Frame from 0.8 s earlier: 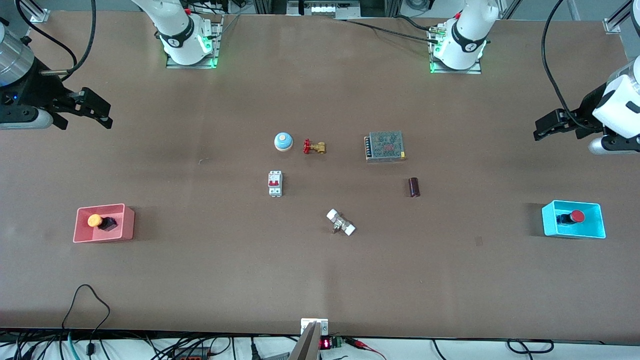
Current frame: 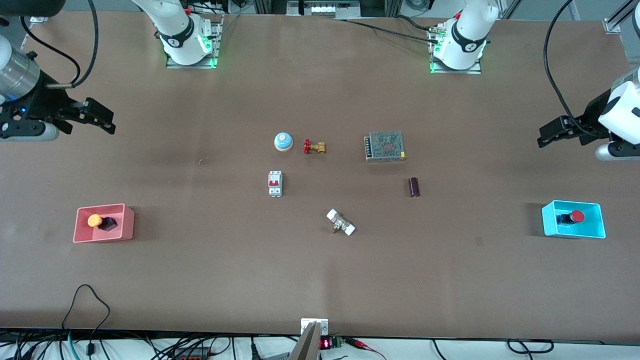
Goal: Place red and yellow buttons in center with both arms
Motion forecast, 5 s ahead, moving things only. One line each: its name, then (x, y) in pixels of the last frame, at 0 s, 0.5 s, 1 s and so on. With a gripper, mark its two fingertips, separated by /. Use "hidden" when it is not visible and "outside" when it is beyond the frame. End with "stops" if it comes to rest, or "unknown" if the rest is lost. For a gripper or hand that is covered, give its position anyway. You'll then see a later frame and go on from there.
yellow push button: (102, 222) (102, 222) (102, 222) (102, 222) (102, 222) (102, 222) (102, 222) (102, 222) (101, 223) (94, 222) (113, 215)
red push button: (571, 217) (571, 217) (571, 217) (571, 217) (571, 217) (571, 217) (573, 217) (595, 210) (554, 207) (495, 201) (462, 190)
robot's left gripper: (539, 144)/(578, 142) (555, 146)/(591, 143) (574, 180)/(607, 175) (576, 208)/(607, 210) (565, 220)/(595, 222) (555, 221)/(577, 222) (560, 222)/(573, 223) (591, 217)/(605, 218) (543, 211)/(558, 212) (487, 204)/(500, 204) (447, 190)/(459, 189)
robot's right gripper: (72, 131)/(112, 131) (67, 153)/(103, 154) (64, 183)/(98, 180) (69, 202)/(100, 197) (77, 214)/(107, 208) (80, 219)/(108, 213) (86, 221)/(110, 216) (89, 222)/(106, 218) (90, 224)/(103, 221) (83, 226)/(96, 223) (87, 215)/(102, 211)

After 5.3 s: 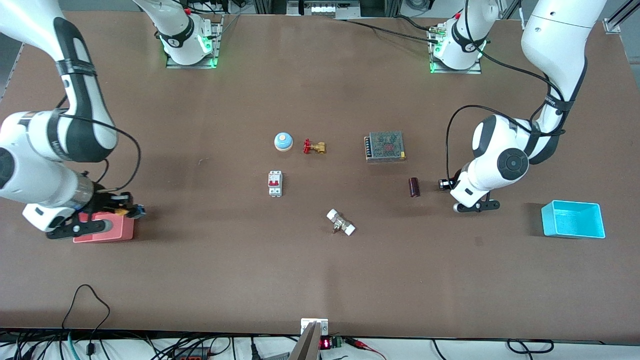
yellow push button: (130, 210) (188, 197) (237, 181) (253, 176) stops
robot's left gripper: (442, 187)/(454, 186) (439, 187)/(450, 187) (435, 187)/(461, 186) (477, 177)/(508, 175) (537, 171)/(574, 169) (537, 168)/(574, 168) (539, 155)/(580, 155) (528, 142)/(569, 144) stops
robot's right gripper: (117, 210)/(131, 208) (176, 198)/(189, 198) (225, 181)/(237, 183) (243, 173)/(255, 175) (239, 173)/(259, 176) (202, 183)/(231, 188) (146, 188)/(178, 191) (108, 172)/(142, 174) (88, 147)/(125, 149) (90, 140)/(126, 142) (91, 134)/(127, 137)

